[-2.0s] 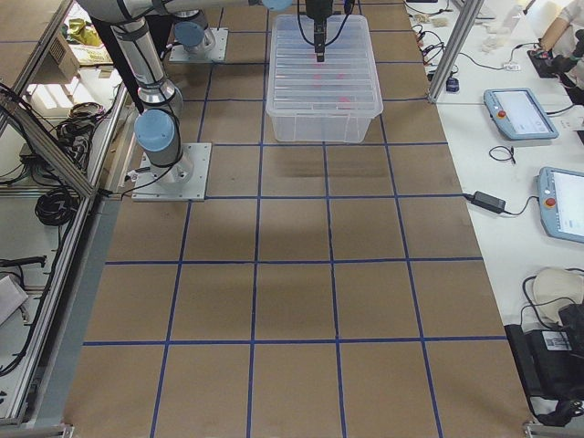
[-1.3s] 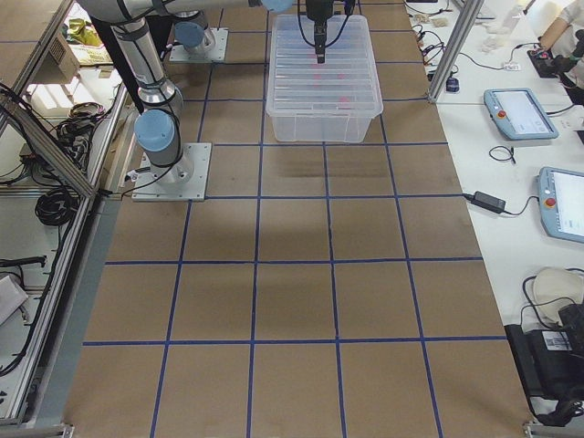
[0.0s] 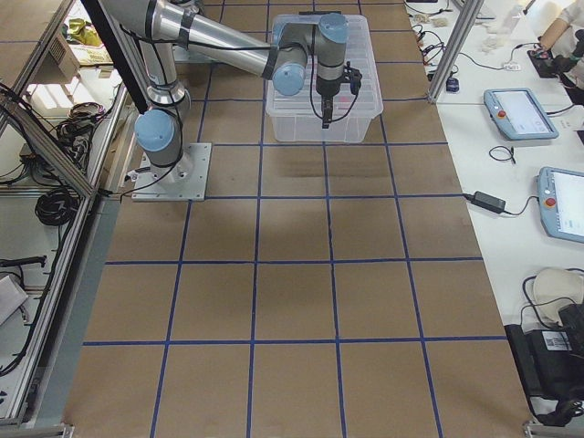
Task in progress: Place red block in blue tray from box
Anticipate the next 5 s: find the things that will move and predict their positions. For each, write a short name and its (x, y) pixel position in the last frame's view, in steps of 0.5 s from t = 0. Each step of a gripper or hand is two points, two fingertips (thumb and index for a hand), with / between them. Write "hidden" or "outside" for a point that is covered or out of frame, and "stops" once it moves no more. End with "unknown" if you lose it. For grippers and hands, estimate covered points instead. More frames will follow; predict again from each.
clear plastic box lid: (323, 62) (324, 66) (324, 73) (324, 79) (324, 86) (324, 93) (324, 99) (324, 104) (324, 107) stops
robot's left gripper: outside outside outside outside outside outside outside outside/(310, 8) (313, 15)/(308, 24) (313, 27)/(307, 35) (314, 38)/(308, 47)
robot's right gripper: (325, 108)/(325, 127) (325, 114)/(328, 133) (327, 123)/(330, 142) (328, 133)/(333, 153) (329, 142)/(334, 162) (330, 147)/(337, 167) (330, 157)/(336, 178) (328, 164)/(333, 186) (328, 166)/(333, 188) (327, 169)/(331, 192) (331, 158)/(336, 181)

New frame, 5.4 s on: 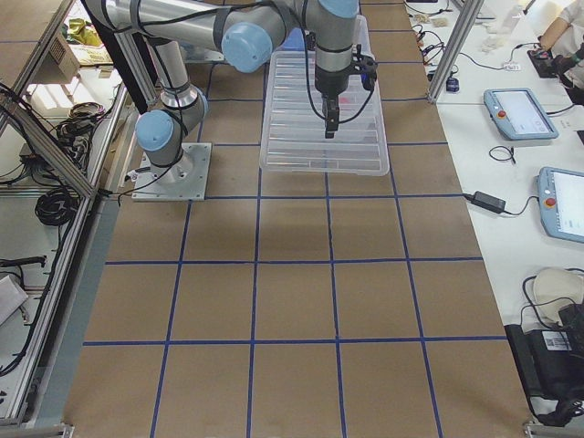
robot's left gripper: (315, 45)/(309, 54) (317, 50)/(310, 58) (316, 54)/(309, 62) (314, 58)/(309, 65) (314, 58)/(312, 61) (318, 41)/(316, 44) (321, 11)/(319, 14) outside outside (315, 9)/(315, 11) (316, 20)/(316, 22)
robot's right gripper: (327, 114)/(330, 137) (325, 67)/(325, 88) (322, 47)/(321, 65) (324, 49)/(323, 67) (326, 50)/(325, 68) (326, 50)/(325, 68) (326, 50)/(325, 68) (326, 50)/(325, 68) (326, 51)/(325, 69) (332, 68)/(330, 87) (328, 118)/(328, 142)

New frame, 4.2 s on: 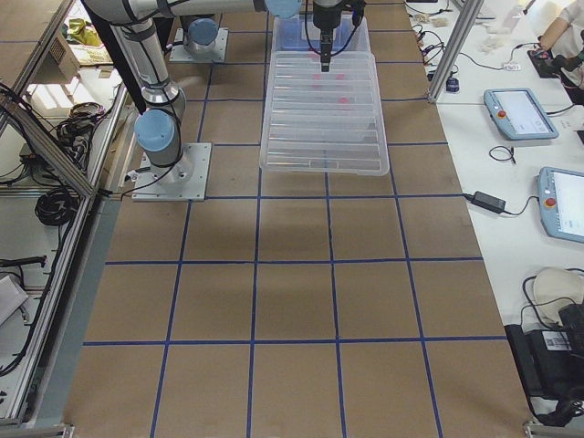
clear plastic box lid: (324, 109) (324, 109) (324, 109) (324, 109) (324, 108) (325, 106) (325, 101) (325, 92) (324, 83) (324, 73) (324, 67)
robot's left gripper: outside (315, 14)/(316, 16) (316, 22)/(316, 24) (315, 23)/(316, 27) (319, 9)/(319, 18) outside outside outside outside outside outside
robot's right gripper: (327, 53)/(326, 71) (333, 84)/(332, 105) (322, 136)/(322, 161) (316, 170)/(317, 196) (314, 180)/(315, 205) (317, 174)/(318, 199) (320, 166)/(321, 191) (323, 156)/(323, 180) (325, 143)/(325, 166) (327, 129)/(326, 150) (327, 122)/(325, 143)

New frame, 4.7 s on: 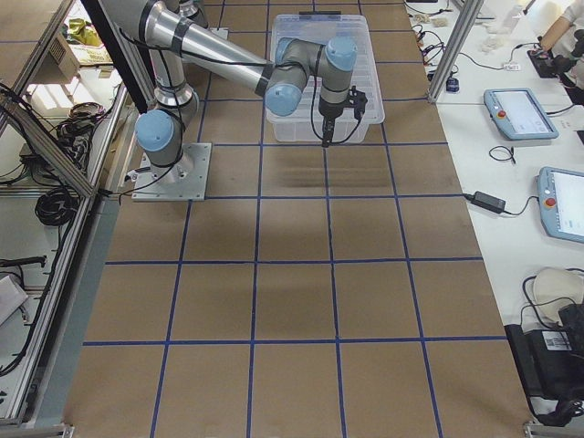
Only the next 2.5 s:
person's hand: (546, 51)/(539, 52) (547, 46)/(541, 46) (549, 40)/(543, 41) (550, 37)/(544, 37) (548, 41)/(542, 42) (545, 45)/(539, 46)
robot's right gripper: (327, 124)/(325, 145) (327, 119)/(325, 139) (329, 116)/(327, 136) (336, 100)/(335, 121) (325, 72)/(322, 92) (317, 53)/(314, 71)

